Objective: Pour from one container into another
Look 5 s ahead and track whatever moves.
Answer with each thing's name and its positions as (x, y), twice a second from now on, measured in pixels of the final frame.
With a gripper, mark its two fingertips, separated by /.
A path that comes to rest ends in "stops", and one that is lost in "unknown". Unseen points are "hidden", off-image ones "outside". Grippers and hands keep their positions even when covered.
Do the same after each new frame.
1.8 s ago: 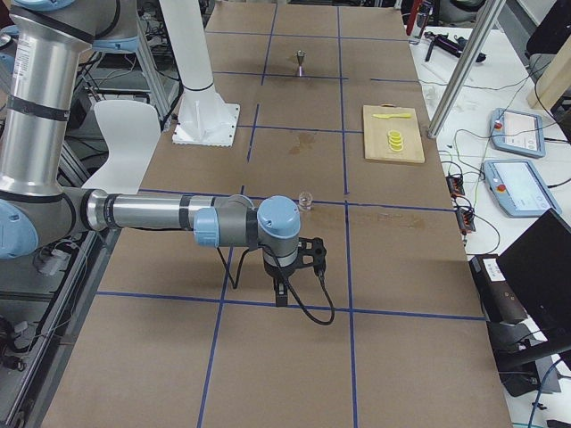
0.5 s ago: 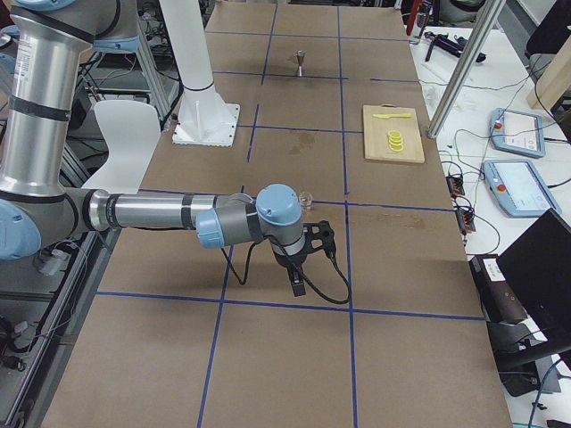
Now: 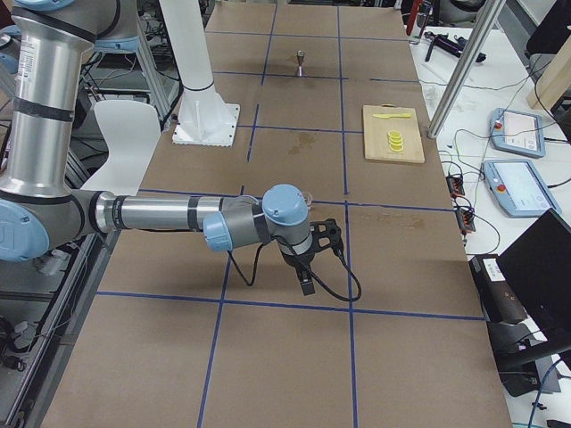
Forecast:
robot's left gripper: (310, 7)/(305, 13) (320, 4)/(313, 11) (327, 1)/(317, 9) (327, 10)/(317, 17) (319, 21)/(311, 27) (311, 19)/(303, 25) (308, 25)/(301, 31) (299, 40)/(294, 47) (289, 54)/(285, 61) (287, 61)/(283, 69) (287, 66)/(282, 74)

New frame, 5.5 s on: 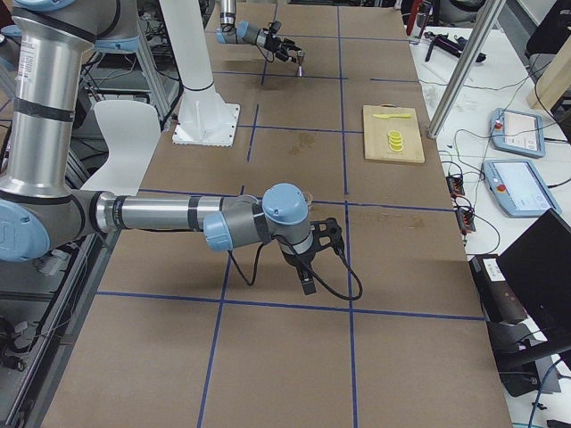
steel jigger: (301, 63) (301, 63) (301, 63) (301, 63) (301, 63) (301, 63) (301, 63) (300, 62) (300, 61) (302, 57) (305, 53)
robot's left gripper: (286, 69)/(282, 77) (285, 76)/(280, 84) (285, 77)/(279, 85) (289, 74)/(284, 82) (289, 75)/(285, 83) (290, 78)/(286, 83) (289, 78)/(286, 84) (289, 80)/(287, 82) (288, 79)/(286, 81) (288, 74)/(286, 76) (293, 71)/(290, 73)

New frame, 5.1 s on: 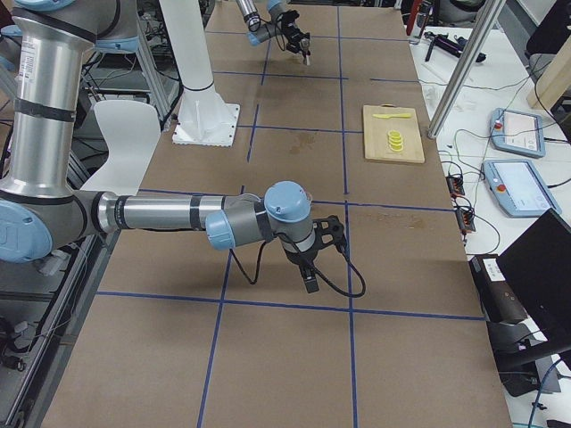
steel jigger: (305, 52) (311, 66) (316, 81) (317, 87) (316, 91) stops
robot's left gripper: (294, 72)/(291, 73) (302, 83)/(298, 84) (307, 100)/(302, 100) (302, 110)/(298, 110) (303, 114)/(299, 114) stops
robot's right gripper: (305, 257)/(313, 287) (305, 257)/(313, 287) (309, 251)/(315, 280) (315, 218)/(317, 247) (310, 178)/(309, 203) (305, 167)/(303, 191) (303, 167)/(300, 190) (305, 177)/(302, 197) (306, 180)/(303, 199) (306, 183)/(304, 201) (308, 189)/(306, 206)

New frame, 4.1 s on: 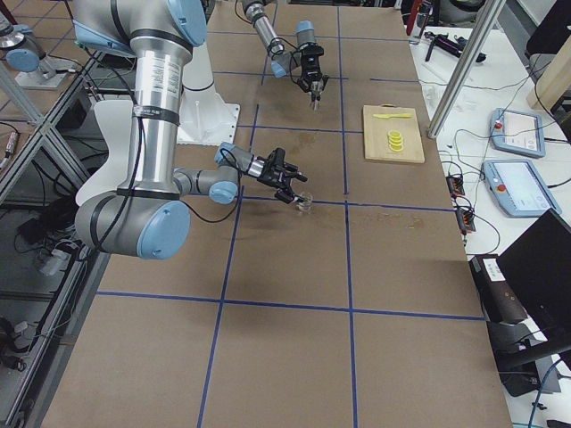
small clear glass cup: (305, 202) (305, 202) (305, 202) (305, 202) (305, 202) (305, 202) (305, 200) (306, 196) (306, 192) (311, 175) (315, 159)
robot's right gripper: (306, 181)/(304, 200) (307, 184)/(304, 202) (308, 191)/(306, 208) (308, 195)/(306, 212) (308, 198)/(306, 213) (308, 199)/(306, 215) (308, 201)/(307, 214) (309, 203)/(307, 212) (310, 192)/(309, 201) (311, 176)/(313, 184) (316, 160)/(319, 167)

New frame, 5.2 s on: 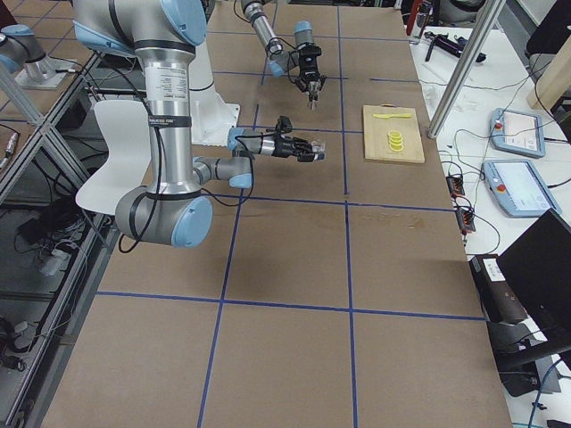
small clear glass cup: (318, 151) (323, 128) (328, 106) (327, 103) (326, 101) (324, 100) (322, 100) (320, 100) (319, 99) (316, 96) (315, 94)
robot's right gripper: (321, 149)/(324, 155) (328, 125)/(332, 129) (330, 107)/(333, 110) (330, 103)/(333, 107) (328, 102)/(330, 105) (323, 103)/(326, 104) (322, 103)/(325, 104) (321, 104)/(324, 105) (320, 104)/(323, 104) (317, 101)/(321, 100) (315, 98)/(319, 96)

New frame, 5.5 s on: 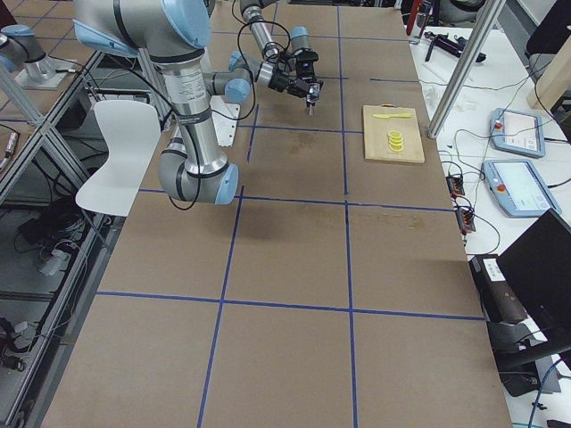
robot's right gripper: (314, 98)/(318, 96) (315, 96)/(318, 93) (316, 96)/(319, 91) (316, 96)/(320, 90) (317, 96)/(321, 89) (317, 96)/(321, 89) (317, 96)/(321, 88) (318, 95)/(322, 87) (318, 94)/(322, 86) stops

